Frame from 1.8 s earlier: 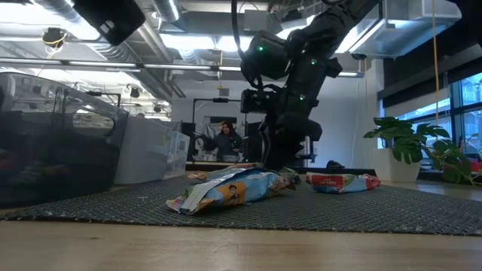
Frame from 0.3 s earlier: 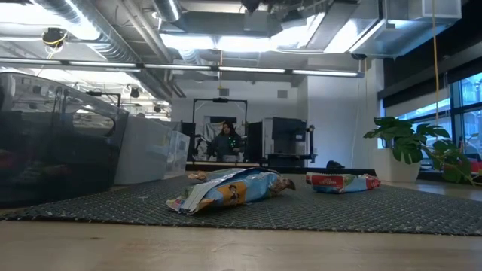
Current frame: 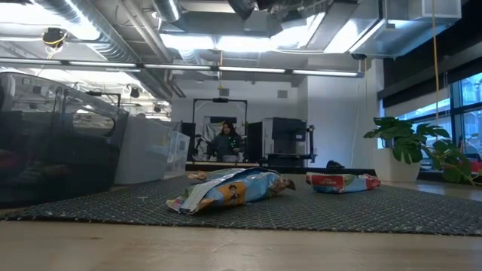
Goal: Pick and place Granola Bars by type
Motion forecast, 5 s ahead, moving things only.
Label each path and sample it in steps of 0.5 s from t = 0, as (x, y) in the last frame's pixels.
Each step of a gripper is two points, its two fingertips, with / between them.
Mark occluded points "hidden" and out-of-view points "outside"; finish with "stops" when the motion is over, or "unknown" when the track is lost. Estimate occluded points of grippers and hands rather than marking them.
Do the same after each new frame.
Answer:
red and green granola bar: (239, 2) (233, 2) (206, 25) (108, 50) (21, 66) (20, 103) (19, 134) (19, 143) hidden hidden hidden
blue and orange granola bar: (230, 175) (230, 175) (230, 175) (230, 175) (230, 175) (230, 175) (230, 175) (231, 175) (238, 159) (251, 82) (241, 11)
robot's left gripper: outside outside (209, 4)/outside (128, 27)/(125, 18) (35, 77)/(32, 71) (27, 119)/(23, 114) (34, 122)/(25, 112) (54, 106)/(43, 89) (149, 67)/(134, 49) (183, 80)/(179, 77) (210, 36)/(208, 28)
robot's right gripper: outside outside (294, 82)/(285, 88) (272, 110)/(264, 111) (262, 151)/(256, 147) (258, 169)/(253, 165) (260, 179)/(256, 175) (261, 185)/(258, 181) (268, 181)/(265, 178) (264, 93)/(262, 93) (249, 21)/(247, 25)

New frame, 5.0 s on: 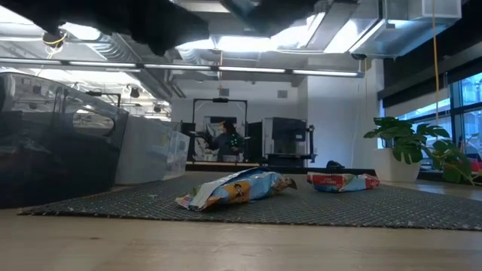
blue and orange granola bar: (241, 11) (235, 10) (229, 9) (224, 9) (220, 8) (213, 8) (210, 11) (207, 26) (185, 55) (163, 84) (148, 103)
robot's left gripper: (210, 36)/(208, 28) outside (212, 2)/outside outside outside (213, 3)/outside outside (212, 17)/(212, 13) (203, 33)/(204, 30) (166, 91)/(168, 90) (148, 108)/(150, 107)
robot's right gripper: (249, 21)/(247, 25) (220, 1)/(218, 8) (215, 6)/(214, 13) (215, 11)/(213, 17) (212, 6)/(211, 12) (203, 10)/(203, 16) (205, 14)/(204, 20) (217, 36)/(215, 42) (270, 98)/(261, 103) (295, 114)/(283, 117) (298, 115)/(289, 120)

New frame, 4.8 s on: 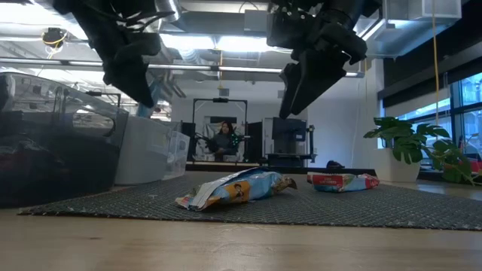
blue and orange granola bar: (148, 99) (149, 110) (149, 121) hidden hidden hidden hidden hidden hidden hidden hidden
blue and orange granola bar: (236, 188) (236, 188) (236, 188) (236, 188) (236, 188) (236, 188) (236, 188) (235, 187) (238, 151) (249, 75) (259, 5)
robot's left gripper: (149, 106)/(151, 105) (146, 125)/(147, 125) (144, 137)/(144, 139) (143, 139)/(143, 141) (164, 111)/(165, 111) (186, 54)/(186, 48) (182, 45)/(180, 37) (182, 45)/(180, 37) (182, 45)/(180, 37) (194, 36)/(192, 29) (230, 10)/(232, 2)
robot's right gripper: (294, 113)/(283, 117) (300, 116)/(290, 120) (300, 116)/(290, 120) (300, 116)/(290, 120) (293, 86)/(269, 99) (277, 126)/(239, 131) (270, 184)/(237, 179) (264, 187)/(247, 184) (262, 160)/(252, 160) (262, 16)/(257, 18) outside

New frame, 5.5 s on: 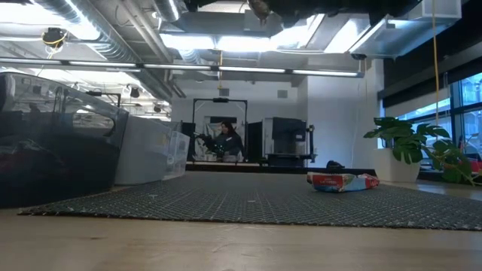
blue and orange granola bar: (257, 5) (255, 7) (249, 10) (244, 12) (224, 35) (179, 89) (163, 116) hidden hidden hidden hidden
robot's left gripper: outside outside outside outside (240, 15)/(243, 12) (189, 88)/(190, 90) (161, 120)/(162, 122) (154, 137)/(154, 138) (155, 137)/(155, 139) (156, 132)/(157, 134) (166, 124)/(166, 124)
robot's right gripper: outside outside/(251, 2) (243, 9)/(242, 12) (244, 12)/(243, 16) (255, 44)/(250, 50) (293, 104)/(285, 107) (298, 109)/(290, 112) (318, 124)/(309, 126) (357, 156)/(341, 156) (360, 158)/(339, 158) (360, 188)/(340, 186)

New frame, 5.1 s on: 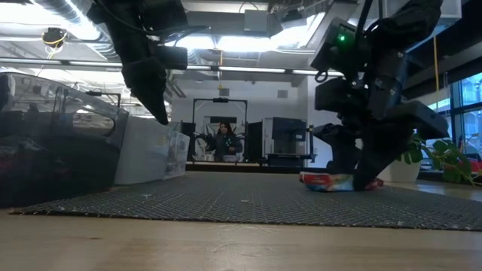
red and blue granola bar: (340, 182) (343, 181) (316, 110) (263, 25) (258, 17) (252, 17) (251, 17) (251, 17) (250, 20) (250, 20) (250, 27)
robot's left gripper: (166, 124)/(165, 124) (167, 123)/(168, 123) (211, 94)/(211, 90) (241, 35)/(241, 24) (241, 31)/(241, 19) (242, 21)/(239, 7) (243, 14)/(239, 1) outside outside outside (245, 5)/outside
robot's right gripper: (359, 190)/(339, 188) (353, 186)/(343, 185) (322, 125)/(316, 125) (261, 20)/(260, 23) (250, 16)/(249, 22) (245, 14)/(244, 19) (245, 14)/(244, 19) (244, 16)/(244, 21) (244, 18)/(244, 23) (244, 19)/(244, 24) (247, 25)/(244, 36)

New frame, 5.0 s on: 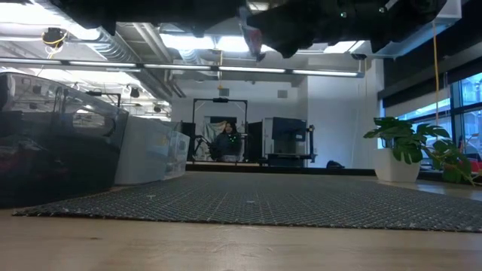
red and blue granola bar: (250, 27) (240, 38) (151, 49) (62, 61) (49, 128) (51, 143) hidden hidden hidden hidden hidden
robot's left gripper: (245, 5)/outside (241, 21)/(242, 16) (173, 50)/(171, 40) (92, 55)/(82, 42) (62, 121)/(47, 115) (66, 138)/(51, 133) (118, 101)/(101, 94) (160, 14)/(154, 6) (154, 49)/(152, 40) (145, 69)/(146, 63) (139, 75)/(140, 68)
robot's right gripper: (247, 25)/(244, 36) (264, 85)/(264, 90) (277, 107)/(276, 110) (281, 112)/(280, 114) (283, 114)/(282, 117) (284, 116)/(283, 118) (286, 117)/(282, 117) (303, 127)/(290, 129) (328, 81)/(319, 95) (357, 76)/(350, 91) (365, 87)/(359, 102)

